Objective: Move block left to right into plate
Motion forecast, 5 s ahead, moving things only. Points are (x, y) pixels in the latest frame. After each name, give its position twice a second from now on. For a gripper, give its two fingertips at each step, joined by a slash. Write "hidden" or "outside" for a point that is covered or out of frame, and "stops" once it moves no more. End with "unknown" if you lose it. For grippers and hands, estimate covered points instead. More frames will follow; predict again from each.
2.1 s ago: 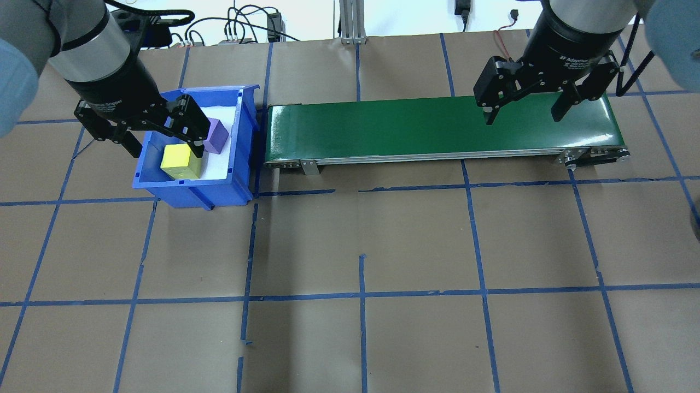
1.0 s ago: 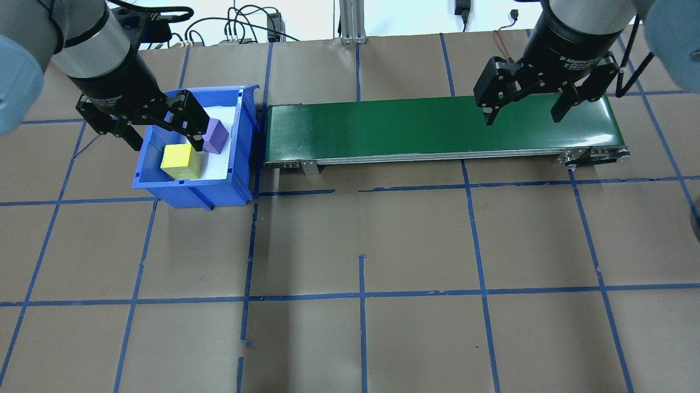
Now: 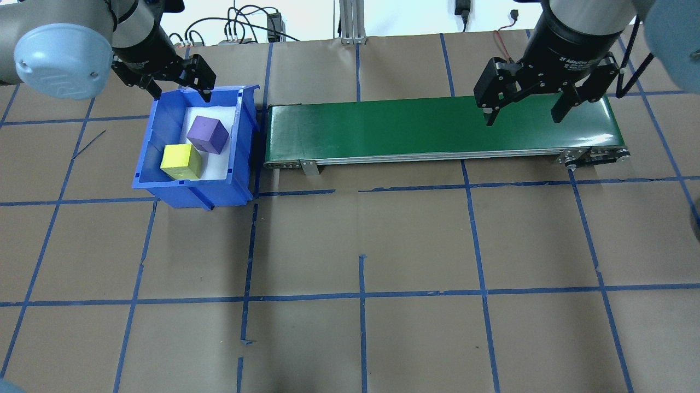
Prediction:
robot's left gripper: (161, 95)/(208, 97) (165, 89)/(207, 92) (180, 105)/(218, 108) (190, 120)/(225, 124) (191, 122)/(225, 128) (191, 122)/(223, 128) (189, 119)/(222, 124) (185, 115)/(217, 120) (189, 121)/(220, 126) (199, 131)/(219, 134) (199, 132)/(218, 134)

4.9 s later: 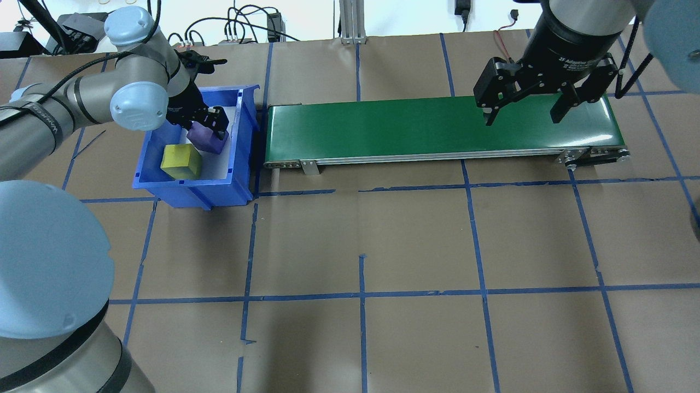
purple block: (208, 134) (191, 103) (213, 81) (252, 88) (274, 104) (289, 121) (307, 123) (323, 124) (338, 124) (353, 123) (368, 122)
robot's left gripper: (201, 136)/(220, 139) (185, 107)/(206, 109) (200, 75)/(225, 78) (244, 86)/(268, 88) (266, 102)/(290, 103) (269, 120)/(307, 120) (252, 88)/(293, 88) (198, 74)/(240, 80) (152, 77)/(187, 100) (166, 103)/(189, 134) (185, 100)/(194, 136)

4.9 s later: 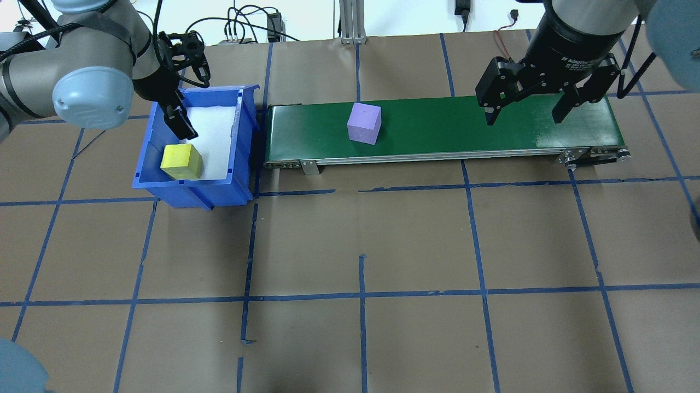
purple block: (364, 122) (379, 122) (393, 121) (407, 120) (423, 120) (438, 119) (453, 118) (468, 118) (483, 117) (498, 116) (513, 116)
robot's left gripper: (180, 101)/(193, 136) (182, 104)/(188, 139) (179, 115)/(184, 148) (184, 124)/(188, 156) (184, 127)/(186, 159) (184, 132)/(184, 164) (187, 139)/(187, 171) (187, 139)/(187, 170) (185, 141)/(185, 172) (184, 144)/(184, 175) (187, 155)/(187, 175)
robot's right gripper: (490, 120)/(552, 119) (490, 121)/(552, 119) (490, 120)/(552, 119) (491, 120)/(553, 118) (514, 108)/(576, 110) (544, 97)/(602, 104) (579, 73)/(630, 83) (582, 78)/(624, 93) (576, 83)/(614, 97) (575, 77)/(609, 93) (580, 72)/(613, 88)

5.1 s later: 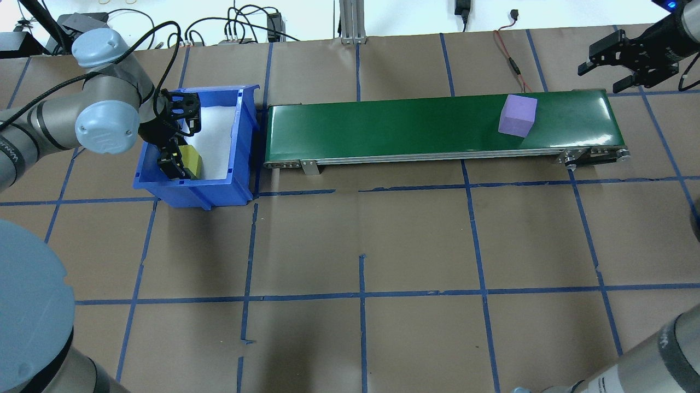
purple block: (517, 116) (532, 115) (547, 114) (562, 113) (576, 112) (592, 113) (621, 114) (676, 122) hidden hidden hidden
yellow block: (182, 162) (174, 151) (192, 125) (237, 107) (277, 110) (286, 114) (298, 116) (311, 117) (326, 116) (340, 116) (351, 115)
robot's left gripper: (188, 159)/(188, 173) (183, 150)/(183, 162) (183, 116)/(186, 130) (251, 93)/(255, 109) (284, 102)/(288, 116) (286, 95)/(296, 124) (285, 95)/(297, 129) (271, 77)/(286, 115) (239, 104)/(259, 143) (221, 124)/(262, 149) (198, 126)/(251, 139)
robot's right gripper: (579, 73)/(612, 89) (575, 82)/(608, 99) (574, 80)/(607, 98) (572, 82)/(604, 99) (569, 88)/(600, 105) (579, 106)/(598, 114) (597, 112)/(609, 115) (677, 124)/(692, 125) outside outside outside

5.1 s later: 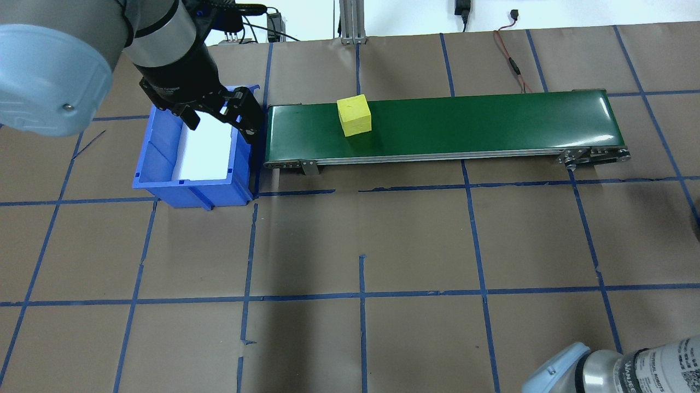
yellow block: (354, 115) (373, 114) (388, 114) (403, 113) (417, 112) (431, 112) (442, 111) (460, 111) (478, 110) (492, 109) (508, 108)
robot's left gripper: (193, 127)/(246, 140) (199, 125)/(253, 135) (178, 117)/(233, 116) (157, 117)/(212, 114) (158, 116)/(214, 113) (158, 119)/(214, 117) (161, 124)/(216, 121) (161, 125)/(217, 122) (162, 126)/(217, 123) stops
robot's right gripper: outside outside (625, 114)/(668, 113) (585, 111)/(622, 107) (569, 100)/(604, 98) (567, 100)/(602, 100) (555, 94)/(593, 100) (549, 96)/(586, 103) (546, 100)/(583, 107) stops

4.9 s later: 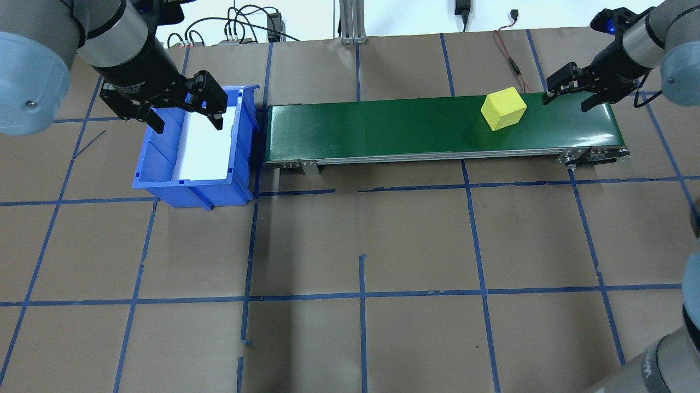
yellow block: (503, 108) (518, 108) (532, 108) (548, 107) (558, 107) (590, 107) (634, 124) (699, 191) hidden hidden hidden
robot's right gripper: (544, 102)/(580, 109) (543, 96)/(579, 101) (539, 95)/(573, 92) (537, 98)/(570, 96) (548, 109)/(566, 107) (577, 110)/(590, 108) (626, 131)/(642, 128) outside outside outside outside

